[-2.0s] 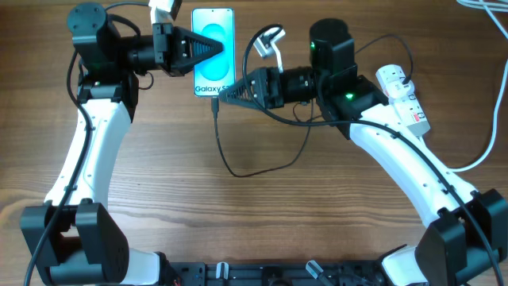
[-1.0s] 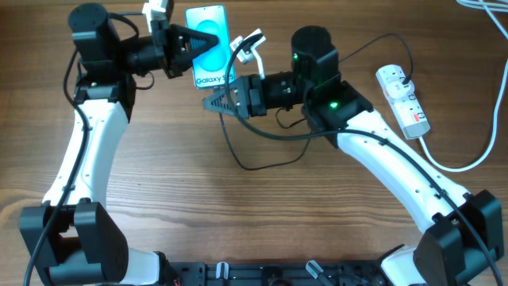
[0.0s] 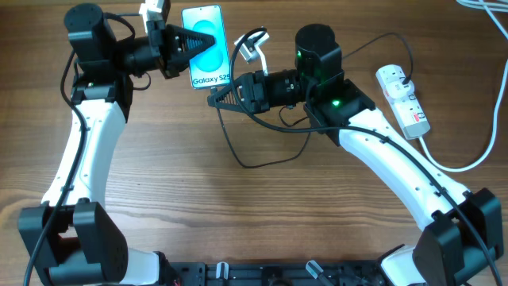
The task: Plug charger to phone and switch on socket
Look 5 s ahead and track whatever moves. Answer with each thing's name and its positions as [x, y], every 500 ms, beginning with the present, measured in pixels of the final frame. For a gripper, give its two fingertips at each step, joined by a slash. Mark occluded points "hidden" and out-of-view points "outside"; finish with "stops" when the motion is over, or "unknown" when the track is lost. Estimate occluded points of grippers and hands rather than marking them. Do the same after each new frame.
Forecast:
blue-screen Galaxy phone: [206, 47] [208, 49] [212, 54] [216, 55] [219, 57] [237, 69] [269, 90] [294, 112] [295, 125] stops
black charger cable: [308, 120] [309, 122] [310, 124] [310, 124] [310, 125] [322, 126] [346, 128] [362, 131] [362, 136] stops
robot's left gripper: [214, 43]/[213, 43] [213, 43]/[213, 42] [219, 52]/[219, 52] [229, 57]/[229, 56] [229, 56]/[229, 56] [230, 58]/[228, 46] [209, 101]/[227, 79] [185, 116]/[215, 96] stops
robot's right gripper: [211, 100]/[211, 100] [210, 99]/[210, 99] [222, 71]/[229, 74] [223, 86]/[225, 85] [223, 90]/[223, 90] [229, 98]/[230, 99] [270, 117]/[271, 117] [298, 128]/[299, 128] [300, 143]/[302, 143] stops

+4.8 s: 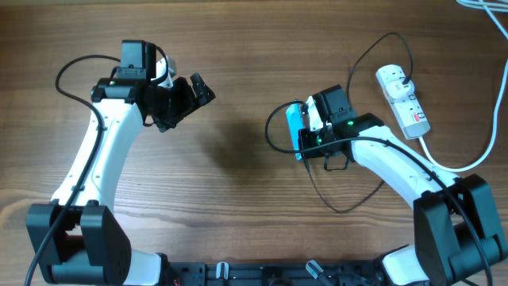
blue-screen Galaxy phone: [296, 131] [294, 125] [293, 121] [294, 120] [287, 116] [289, 119] stops
robot's right gripper: [301, 146]/[304, 146] [299, 140]/[300, 139] [303, 135]/[304, 135] [299, 132]/[300, 132] [296, 133]/[298, 133] [295, 136]/[300, 137] [300, 134]/[316, 137] [375, 106]/[415, 116] [420, 100]/[454, 117] [416, 92]/[448, 110] [412, 96]/[444, 113]

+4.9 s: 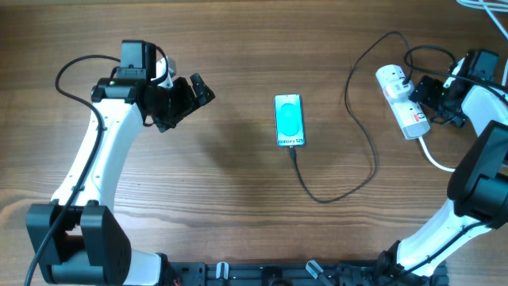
robot's left gripper: [183, 116]/[213, 97] [183, 116]/[213, 97] [183, 116]/[213, 97] [183, 116]/[213, 97] [183, 116]/[213, 97] [183, 116]/[213, 97] [183, 116]/[213, 97] [130, 107]/[171, 91] [133, 156]/[171, 153] [132, 148]/[171, 149] [113, 138]/[153, 140]
robot's right gripper: [413, 95]/[445, 112] [410, 98]/[442, 115] [403, 100]/[435, 113] [399, 101]/[432, 109] [402, 95]/[435, 102] stops

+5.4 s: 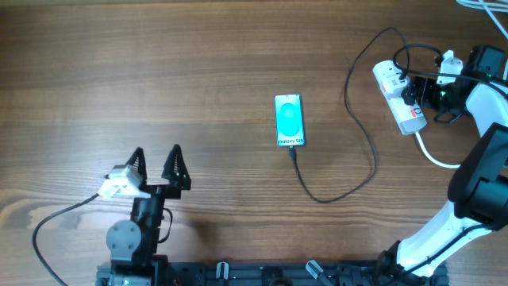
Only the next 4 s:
robot's right gripper: [402, 94]/[435, 101] [402, 94]/[435, 101] [435, 56]/[480, 60] [363, 95]/[399, 85] [335, 162]/[369, 145] [339, 163]/[377, 144] [343, 161]/[385, 140] stops

